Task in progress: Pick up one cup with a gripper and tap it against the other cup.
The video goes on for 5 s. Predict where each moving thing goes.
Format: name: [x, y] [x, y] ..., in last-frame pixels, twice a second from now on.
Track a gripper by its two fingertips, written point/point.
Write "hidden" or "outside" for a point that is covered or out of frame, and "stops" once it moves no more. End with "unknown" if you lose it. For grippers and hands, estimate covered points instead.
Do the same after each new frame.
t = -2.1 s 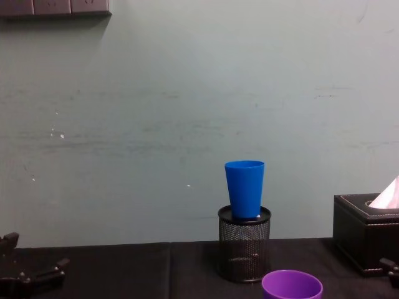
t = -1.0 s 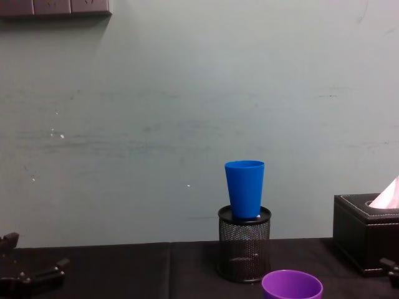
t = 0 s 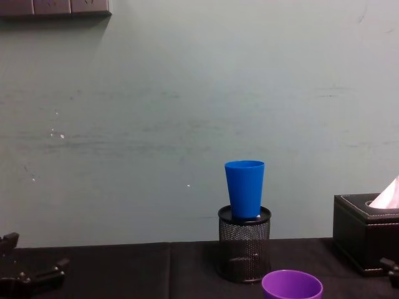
robot's right gripper: [384, 265]/outside [372, 246]/outside [353, 288]/[385, 251] outside/[362, 289] outside/[330, 288] outside/[307, 278] outside/[294, 277] outside/[292, 278] outside/[291, 278] outside/[288, 281] outside/[286, 283]

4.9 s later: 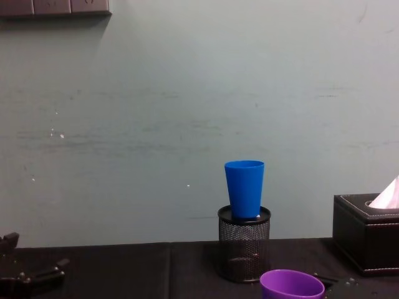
purple plastic cup: [292, 290] [287, 281] [282, 265] [277, 236] [273, 207] stops
robot's right gripper: outside/[287, 282] outside/[283, 282] [257, 242]/[276, 224] [251, 205]/[271, 188] [249, 195]/[268, 180] stops

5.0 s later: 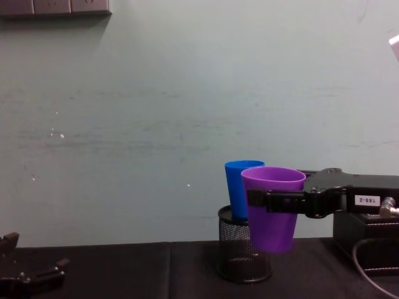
purple plastic cup: [273, 208] [273, 208] [273, 208] [273, 208] [272, 209] [268, 211] [264, 206] [260, 201] [256, 195] [253, 188] [251, 182]
robot's right gripper: [249, 196]/[268, 180] [249, 196]/[268, 180] [249, 196]/[268, 180] [249, 196]/[268, 180] [247, 199]/[266, 183] [245, 199]/[265, 184] [238, 193]/[259, 181] [238, 189]/[259, 179] [236, 183]/[257, 174] [234, 176]/[255, 168] [232, 170]/[253, 162]

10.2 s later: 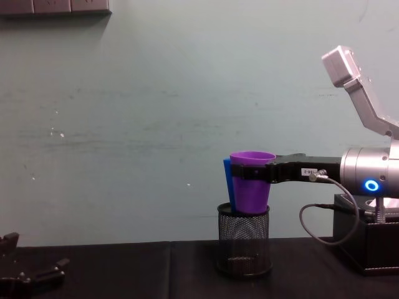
purple plastic cup: [252, 181] [252, 182] [254, 188] [262, 202] [274, 231] [282, 264] [281, 272] [280, 280] [280, 286] stops
robot's right gripper: [233, 169]/[254, 162] [233, 169]/[254, 162] [233, 175]/[254, 167] [240, 185]/[260, 175] [251, 218]/[271, 204] [257, 256]/[277, 237] [259, 282]/[279, 260] [256, 294]/[276, 271] [256, 298]/[275, 275] outside/[275, 279] outside/[277, 277]

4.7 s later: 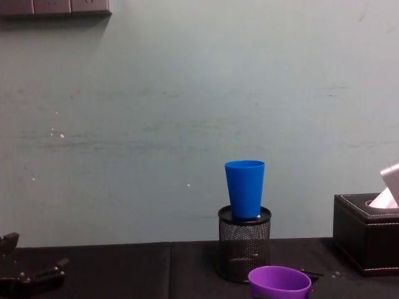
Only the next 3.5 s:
robot's right gripper: outside/[275, 278] outside/[279, 275] [252, 292]/[279, 260] [268, 250]/[300, 223] [300, 242]/[339, 218] [308, 241]/[349, 217] stops

